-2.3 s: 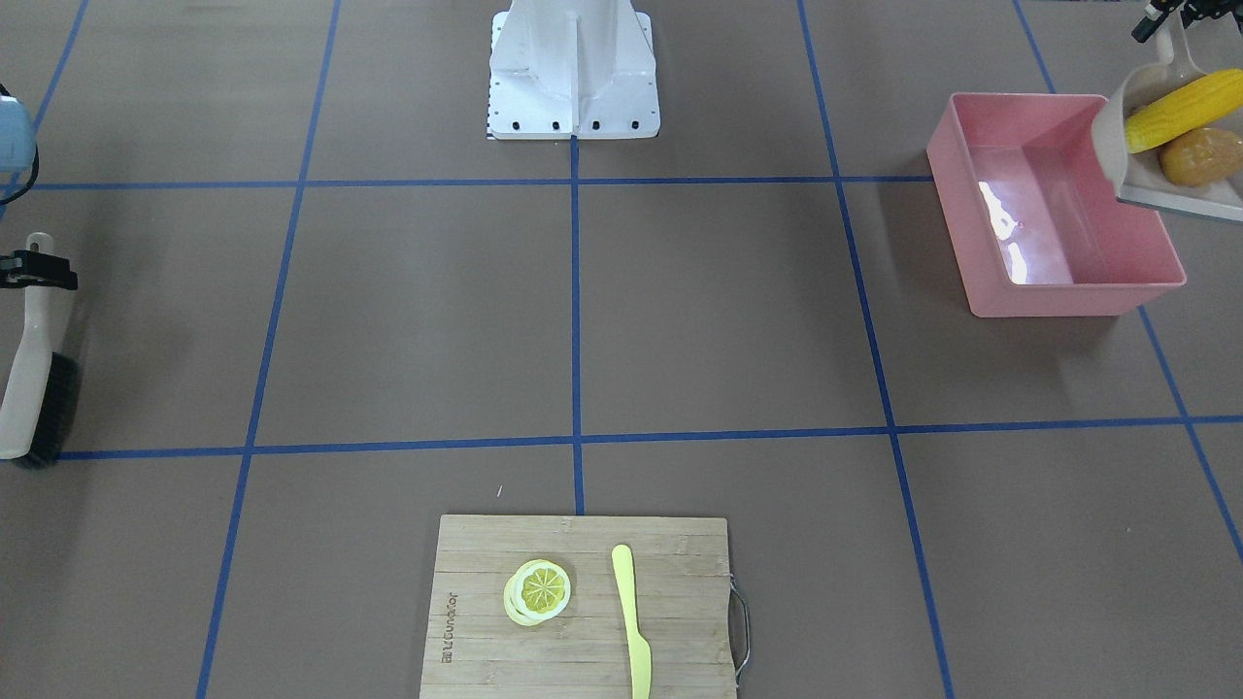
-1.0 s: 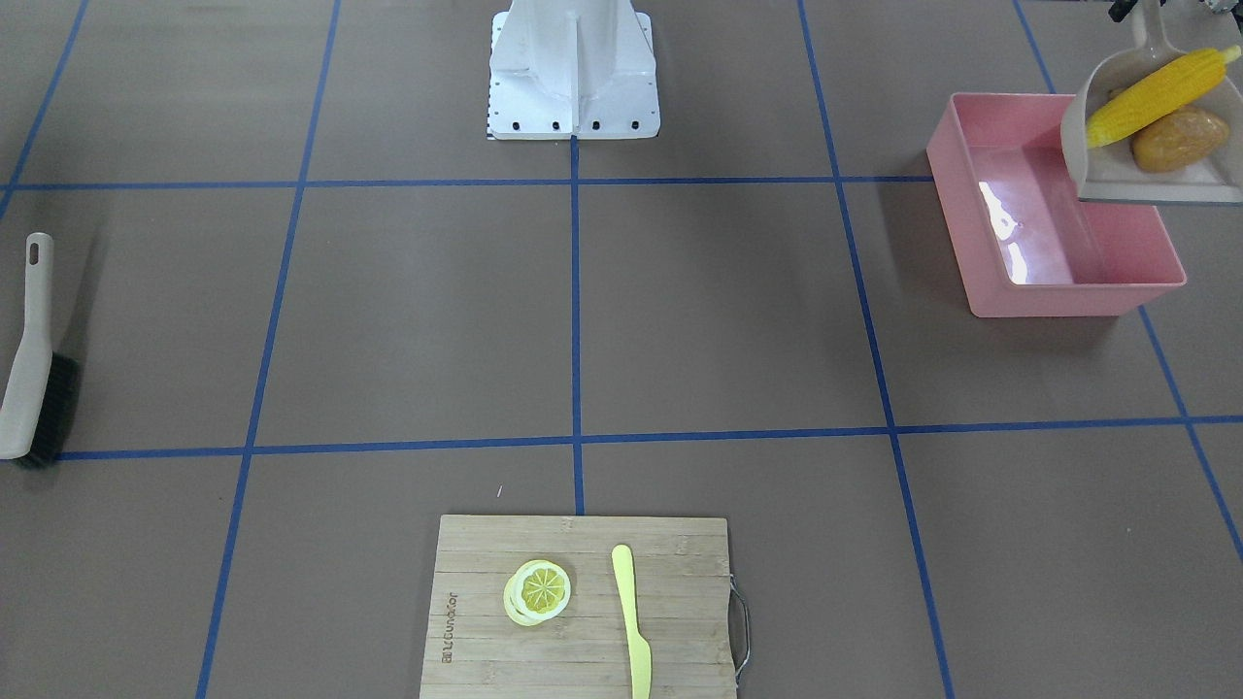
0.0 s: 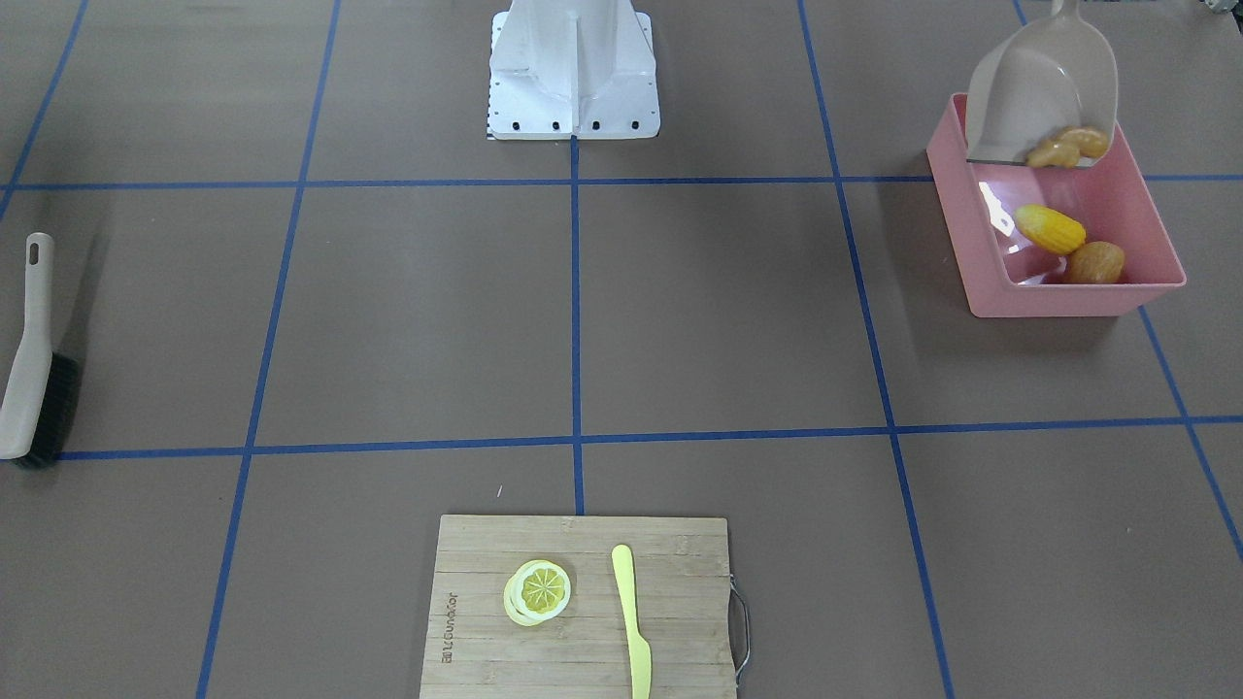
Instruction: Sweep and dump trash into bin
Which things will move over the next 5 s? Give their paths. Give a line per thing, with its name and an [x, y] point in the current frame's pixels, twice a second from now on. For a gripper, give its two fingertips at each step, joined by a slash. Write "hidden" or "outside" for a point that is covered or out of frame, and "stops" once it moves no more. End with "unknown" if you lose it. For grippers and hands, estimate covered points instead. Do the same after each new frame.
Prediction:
beige plastic dustpan: [1045, 83] [1029, 78] [1037, 75] [1048, 72] [1062, 96] [1079, 155] [1096, 214] [987, 255] [851, 262] [734, 252] [681, 244]
tan ginger root: [1066, 148] [1036, 194] stops
robot's left gripper: outside outside outside outside outside [1107, 21]/[1106, 21] [1132, 118]/[1131, 118] [1075, 190]/[1075, 190] [942, 235]/[942, 234] [834, 253]/[834, 252] [779, 251]/[779, 251]

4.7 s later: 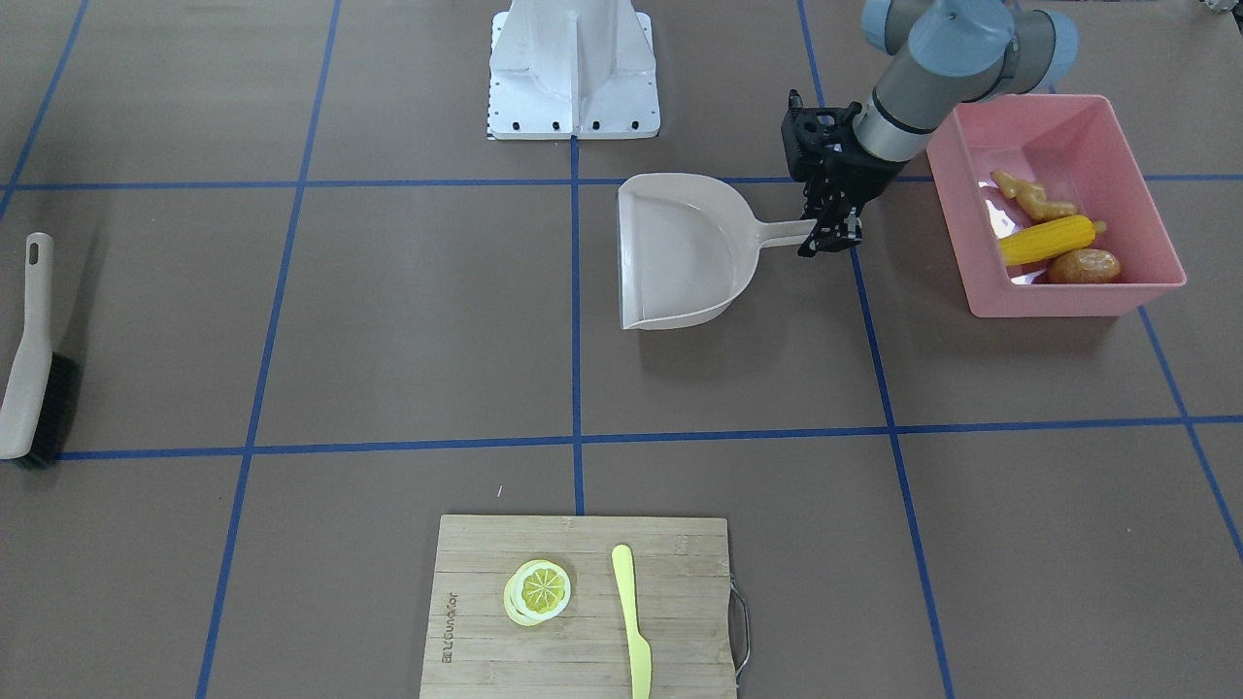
robot's left gripper: [808, 252]/[808, 251] [775, 249]/[775, 249] [778, 240]/[778, 240] [793, 230]/[793, 230] [787, 234]/[787, 234] [793, 249]/[790, 216] [832, 259]/[801, 204] [967, 274]/[901, 231] [1101, 256]/[1021, 233] outside/[1180, 256] outside

